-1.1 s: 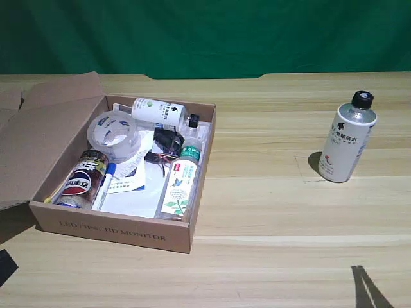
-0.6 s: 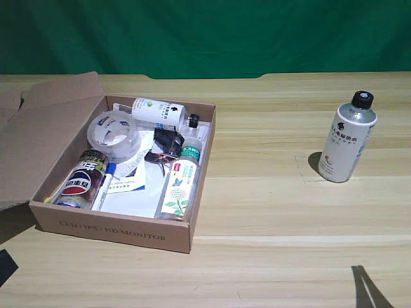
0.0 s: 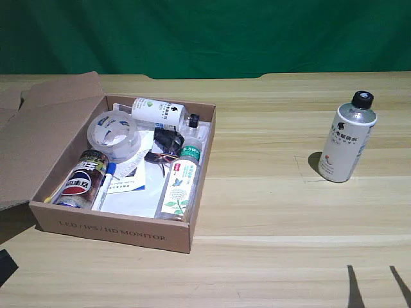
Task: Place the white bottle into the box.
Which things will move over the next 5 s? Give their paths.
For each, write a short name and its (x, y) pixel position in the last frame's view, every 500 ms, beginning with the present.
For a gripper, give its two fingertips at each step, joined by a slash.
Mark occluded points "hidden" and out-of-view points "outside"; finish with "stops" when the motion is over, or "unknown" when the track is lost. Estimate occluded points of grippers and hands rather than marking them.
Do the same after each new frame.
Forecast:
white bottle with black cap: (347, 139) (347, 139) (347, 139) (347, 139) (347, 139) (346, 136) (344, 133) (336, 125) (268, 108) (195, 130) (128, 152)
black robot gripper: outside outside (360, 145)/(387, 132) (345, 128)/(371, 114) (337, 128)/(366, 114) (331, 129)/(361, 115) (326, 137)/(355, 121) (317, 136)/(341, 119) (254, 123)/(269, 106) (180, 146)/(194, 128) (113, 168)/(126, 148)

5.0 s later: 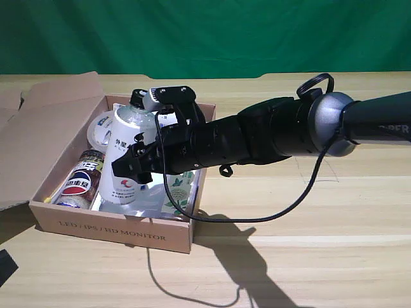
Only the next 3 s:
white bottle with black cap: (128, 151) (125, 160) (123, 169) (120, 178) stops

